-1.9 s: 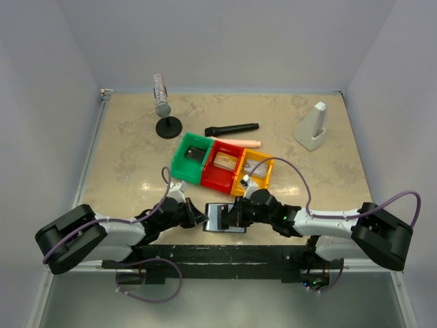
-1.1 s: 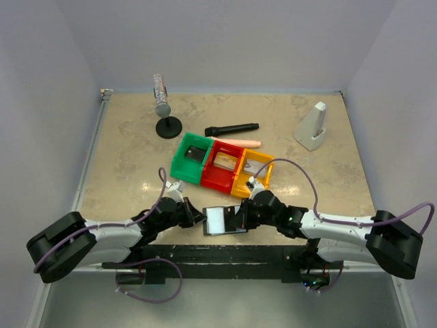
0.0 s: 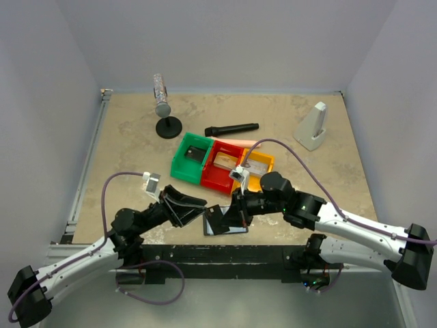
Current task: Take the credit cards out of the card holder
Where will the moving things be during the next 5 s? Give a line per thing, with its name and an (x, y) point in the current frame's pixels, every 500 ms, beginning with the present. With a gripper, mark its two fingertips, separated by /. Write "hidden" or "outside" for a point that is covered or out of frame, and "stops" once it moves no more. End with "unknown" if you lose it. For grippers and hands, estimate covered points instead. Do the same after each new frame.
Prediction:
black credit card: (217, 219) (218, 219) (219, 219) (218, 218) (217, 218) (217, 218) (217, 218) (213, 206) (195, 177) (186, 161) (190, 153)
robot's left gripper: (206, 201)/(206, 207) (207, 205)/(207, 211) (211, 210)/(211, 213) (212, 214)/(211, 217) (212, 217)/(212, 219) (213, 219)/(212, 220) (212, 219)/(211, 220) (209, 212)/(209, 212) (190, 178)/(190, 178) (182, 163)/(182, 163) (187, 155)/(187, 155)
robot's right gripper: (219, 224)/(219, 224) (220, 224)/(220, 224) (221, 223)/(221, 223) (220, 222)/(220, 222) (220, 222)/(220, 222) (220, 221)/(220, 221) (220, 221)/(220, 221) (221, 226)/(230, 211) (248, 216)/(263, 203) (248, 220)/(263, 208) (249, 219)/(264, 208)

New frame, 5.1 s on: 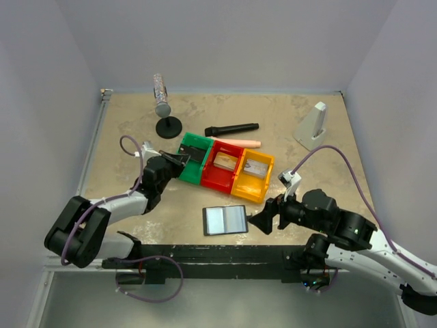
robot's left gripper: (188, 155)/(188, 155) (193, 155)/(193, 155) (192, 155)/(192, 155) (194, 154)/(194, 154) (195, 154)/(196, 154) (195, 157)/(197, 154) (188, 161)/(188, 161) (185, 165)/(185, 165) (192, 159)/(192, 159) stops

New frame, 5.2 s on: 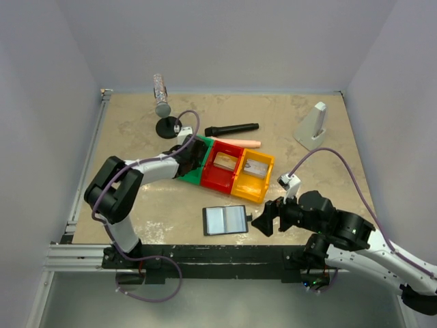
robot's left gripper: (191, 162)/(191, 162) (194, 158)/(194, 158) (188, 152)/(188, 152) (174, 181)/(191, 179) (190, 213)/(197, 213) (194, 213)/(200, 212) (193, 214)/(200, 213) (204, 213)/(213, 214) (216, 215)/(225, 218) (226, 213)/(235, 216) (227, 216)/(236, 219)
robot's right gripper: (252, 222)/(268, 212) (254, 223)/(271, 213) (254, 223)/(271, 213) (254, 216)/(275, 209) (248, 224)/(270, 217) (246, 219)/(259, 215) (253, 217)/(253, 217) (250, 220)/(250, 220) (248, 218)/(248, 218) stops

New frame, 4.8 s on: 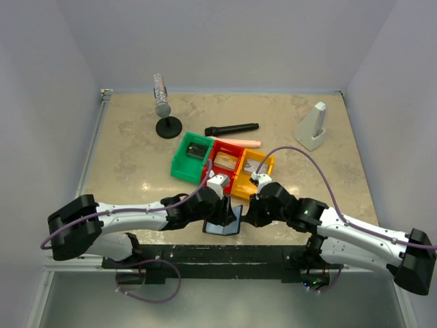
black card holder with clear sleeves: (223, 220) (223, 219) (226, 217) (227, 218) (227, 218) (227, 218) (227, 217) (228, 217) (229, 218) (235, 219) (234, 220)
robot's left gripper: (227, 215)/(236, 218) (228, 216)/(236, 219) (222, 213)/(229, 215) (225, 212)/(233, 215) (230, 213)/(238, 217) (234, 214)/(242, 217) (233, 214)/(239, 217) (230, 211)/(237, 214) (218, 204)/(227, 207) (216, 207)/(223, 209) (224, 212)/(225, 212)
robot's right gripper: (246, 219)/(246, 219) (245, 217)/(245, 217) (245, 216)/(245, 216) (246, 217)/(246, 217) (248, 216)/(249, 216) (250, 217)/(250, 217) (250, 217)/(250, 217) (250, 217)/(250, 217) (250, 217)/(250, 217) (256, 218)/(268, 213) (236, 217)/(237, 217)

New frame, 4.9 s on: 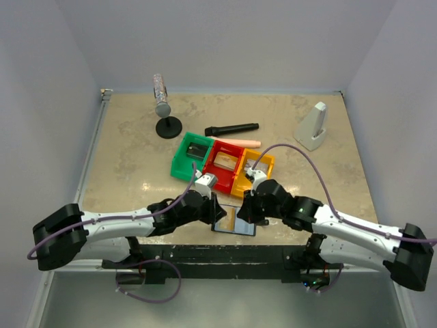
robot's left gripper: (224, 211)/(226, 212) (221, 216)/(221, 216) stops
robot's right gripper: (238, 215)/(238, 215) (226, 218)/(232, 217) (226, 220)/(233, 219) (230, 219)/(236, 219) (229, 220)/(236, 220) (228, 220)/(234, 220) (230, 221)/(234, 221) (229, 220)/(234, 220) (228, 219)/(233, 219) stops

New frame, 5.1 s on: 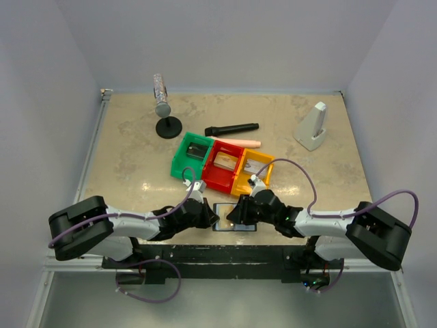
robot's right gripper: (226, 217)/(231, 217) (225, 218)/(230, 218) (223, 219)/(225, 219) (221, 220)/(225, 220) (218, 220)/(223, 219) (218, 221)/(224, 221) (218, 222)/(223, 222) (218, 222)/(223, 222) (217, 222)/(223, 221) (219, 221)/(224, 221) (222, 221)/(226, 221)

